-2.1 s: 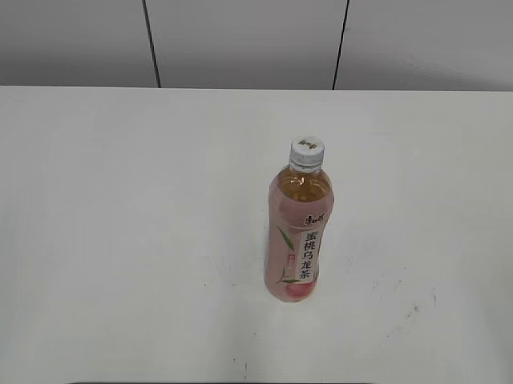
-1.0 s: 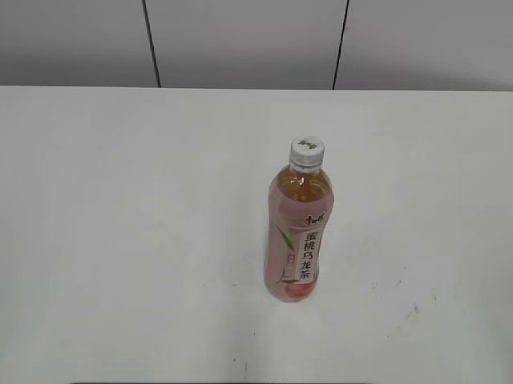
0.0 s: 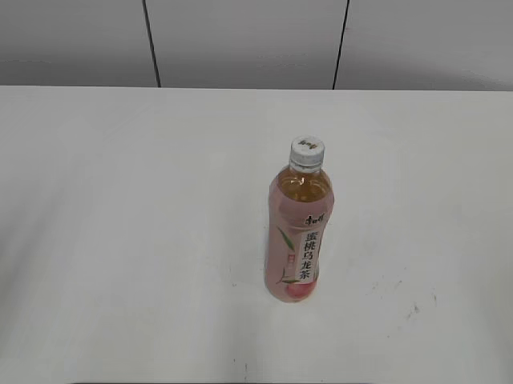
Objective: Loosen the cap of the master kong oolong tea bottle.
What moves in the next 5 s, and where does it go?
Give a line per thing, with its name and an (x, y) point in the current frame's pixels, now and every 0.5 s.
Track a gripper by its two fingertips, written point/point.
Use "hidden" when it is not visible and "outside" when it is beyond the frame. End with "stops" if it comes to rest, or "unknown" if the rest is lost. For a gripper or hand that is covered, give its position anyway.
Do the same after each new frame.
robot's left gripper: outside (48, 139)/(70, 147) (188, 206)/(218, 242) (229, 214)/(256, 255) (264, 209)/(290, 245) (285, 208)/(310, 242) (300, 202)/(318, 227) (307, 212)/(323, 238) stops
robot's right gripper: outside outside outside outside outside outside outside outside (423, 169)/(465, 166) (302, 144)/(349, 141) (297, 152)/(342, 148)

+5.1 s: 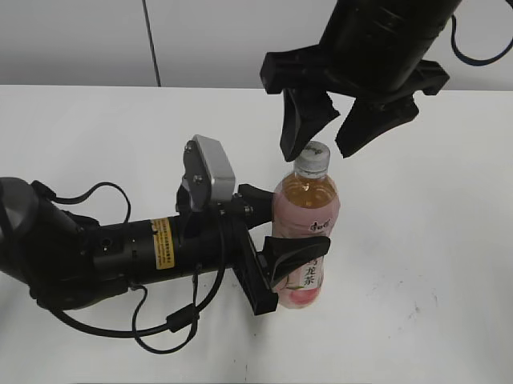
robot's right gripper: (294, 153)/(339, 149) (293, 154)/(338, 150) (287, 155)/(332, 152) (287, 165)/(325, 163) (299, 167)/(325, 160) (309, 172)/(308, 151) (286, 170)/(294, 132) (270, 94)/(322, 91) (293, 160)/(332, 155) (305, 167)/(317, 150) (309, 174)/(301, 150)

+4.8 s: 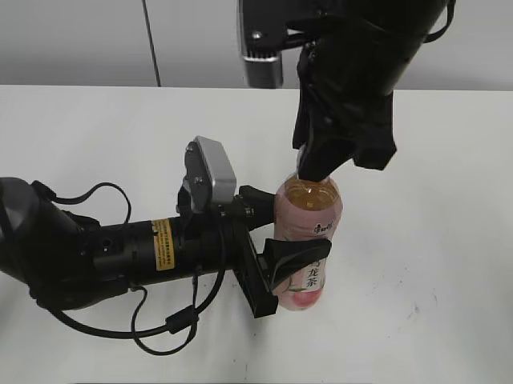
robot's right gripper: (315, 171)/(307, 148) (269, 154)/(283, 111) (274, 131)/(324, 129) (300, 164)/(324, 158) (317, 173)/(305, 150) (289, 175)/(301, 131) (271, 103)/(324, 103) (299, 159)/(328, 157) (315, 169)/(313, 147) (319, 176)/(310, 141) (264, 82)/(311, 65)

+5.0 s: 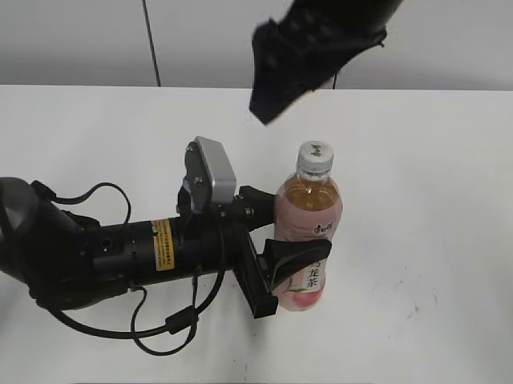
pink oolong tea bottle: (305, 235) (305, 235) (305, 235) (305, 235) (305, 235) (305, 235) (305, 235) (305, 235) (305, 235) (308, 221) (308, 233)
white bottle cap: (316, 156) (316, 156) (315, 156) (315, 156) (315, 156) (315, 156) (315, 156) (315, 157) (316, 157) (312, 133) (299, 87)
robot's right gripper: (267, 99)/(308, 75) (281, 119)/(334, 119) (294, 149)/(332, 148) (302, 150)/(327, 147) (304, 154)/(322, 143) (303, 156)/(322, 141) (273, 128)/(327, 120) (283, 162)/(339, 160) (312, 165)/(329, 152) (319, 155)/(313, 132) (303, 88)/(303, 63)

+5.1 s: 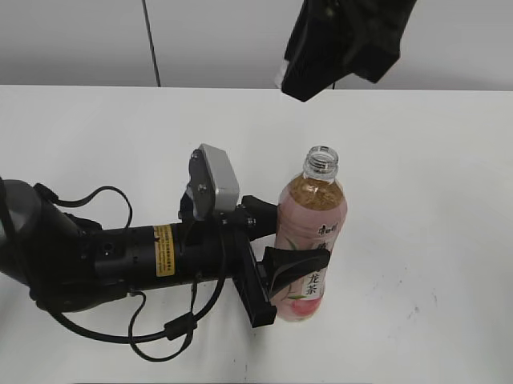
pink oolong tea bottle: (307, 239) (299, 230) (264, 193) (246, 182) (243, 185) (239, 189) stops
white bottle cap: (296, 74) (341, 66) (388, 88) (438, 241) (422, 263) (405, 284) stops
robot's left gripper: (310, 225)/(324, 252) (303, 215)/(317, 240) (260, 177)/(276, 197) (250, 171)/(266, 190) (246, 177)/(262, 197) (244, 179)/(260, 198) (239, 179)/(261, 204) (210, 192)/(235, 215) (133, 116)/(169, 129) outside/(11, 101) outside
robot's right gripper: (300, 88)/(300, 64) (338, 67)/(356, 52) (381, 108)/(403, 95) (436, 249)/(457, 243) (402, 278)/(423, 274) (387, 278)/(429, 271) (382, 278)/(425, 273) (383, 279)/(427, 274) (392, 255)/(438, 250) (433, 276)/(483, 267) outside

